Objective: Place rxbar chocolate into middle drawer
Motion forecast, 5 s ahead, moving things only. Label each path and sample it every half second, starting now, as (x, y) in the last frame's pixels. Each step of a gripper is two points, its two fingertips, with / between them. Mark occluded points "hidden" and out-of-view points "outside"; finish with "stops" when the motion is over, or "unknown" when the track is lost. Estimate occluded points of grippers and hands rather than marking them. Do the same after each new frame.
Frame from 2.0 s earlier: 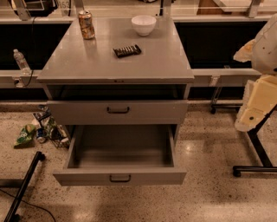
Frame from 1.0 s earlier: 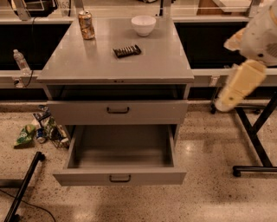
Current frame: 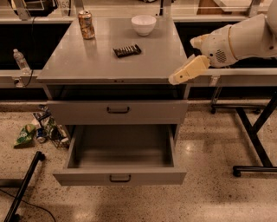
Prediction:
black rxbar chocolate bar: (127, 51) (127, 51) (127, 51) (127, 51) (127, 51) (127, 51) (127, 51) (127, 51) (127, 51) (126, 51) (134, 58)
robot gripper with cream fingers: (171, 81)/(191, 42) (156, 72)/(175, 36) (146, 68)/(168, 37) (137, 65)/(160, 40) (127, 65)/(148, 43) (120, 62)/(141, 44) (116, 59)/(135, 44) (116, 56)/(133, 45) (118, 55)/(130, 45) (120, 54)/(128, 45) (129, 61)/(136, 52)

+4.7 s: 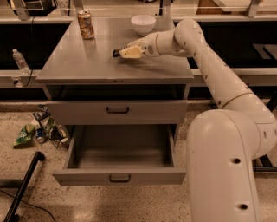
black rxbar chocolate bar: (126, 51) (138, 62) (146, 79) (151, 98) (151, 103) (150, 109) (149, 121) (148, 131) (147, 134) (148, 136) (146, 142)
robot gripper with cream fingers: (121, 53)/(128, 46) (134, 64)/(141, 55) (142, 82)/(148, 71) (147, 102)/(154, 90) (147, 106)/(153, 94) (146, 112)/(153, 100) (145, 124)/(152, 113) (144, 135)/(150, 124) (144, 137)/(150, 126) (144, 140)/(150, 129) (142, 145)/(148, 135)

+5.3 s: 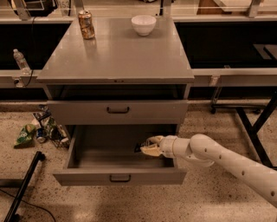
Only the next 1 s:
black rxbar chocolate bar: (144, 146) (145, 150) (148, 159)

